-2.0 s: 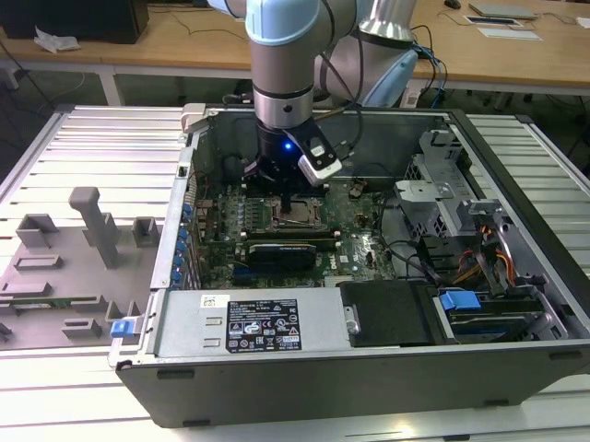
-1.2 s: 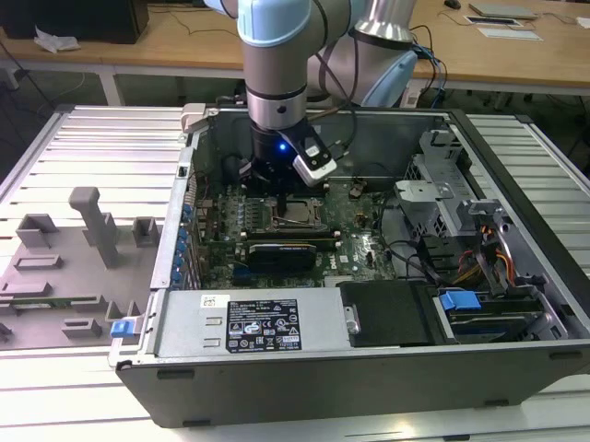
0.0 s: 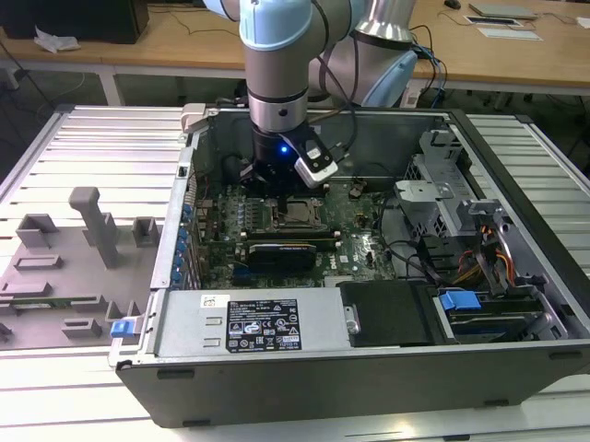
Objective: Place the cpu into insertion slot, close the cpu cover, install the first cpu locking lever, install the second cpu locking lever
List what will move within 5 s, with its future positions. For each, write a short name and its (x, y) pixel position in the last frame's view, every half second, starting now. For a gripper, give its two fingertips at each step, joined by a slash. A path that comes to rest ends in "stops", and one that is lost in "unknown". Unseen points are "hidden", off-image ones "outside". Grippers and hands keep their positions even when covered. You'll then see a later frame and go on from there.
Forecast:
gripper: (283, 211)/(282, 211) (283, 209)/(282, 209) (283, 205)/(283, 205) (286, 207)/(286, 207) (298, 207)/(297, 207) (298, 206)/(298, 206) (299, 199)/(299, 199) (300, 194)/(299, 194) stops

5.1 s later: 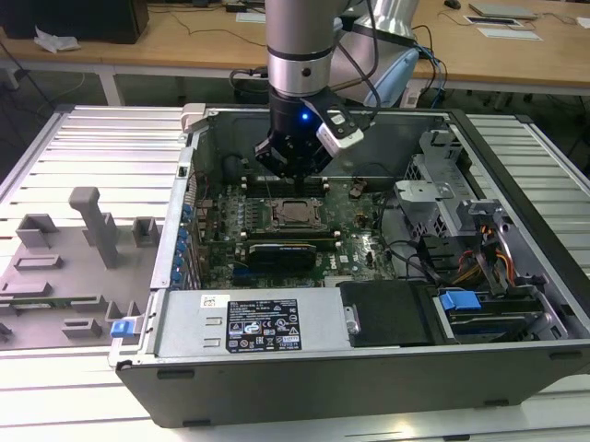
gripper: (298, 193)/(297, 194) (294, 193)/(294, 194) (284, 193)/(284, 194) (279, 193)/(279, 194) (276, 193)/(276, 193) (270, 192)/(269, 192) (262, 192)/(262, 192) (257, 192)/(257, 192) (255, 187)/(255, 187) (255, 179)/(255, 179) (255, 176)/(255, 176)

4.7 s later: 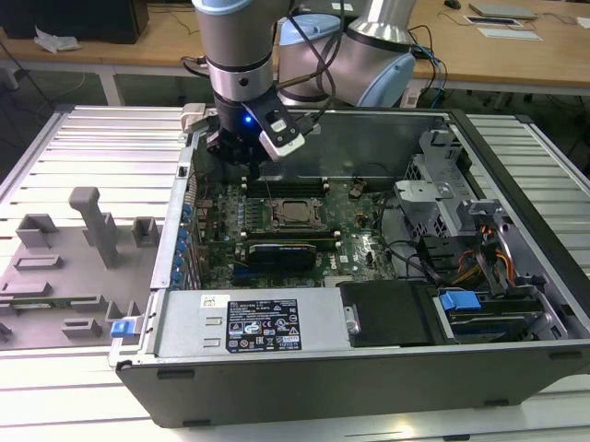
second metal cpu locking lever: (268, 188) (268, 188) (270, 188) (274, 187) (278, 188) (283, 189) (287, 191) stops
gripper: (255, 176)/(255, 176) (256, 176)/(255, 176) (261, 176)/(260, 176) (270, 176)/(269, 176) (277, 176)/(277, 176) (287, 176)/(287, 176) (292, 176)/(291, 176) (295, 176)/(295, 176) (301, 177)/(301, 177) stops

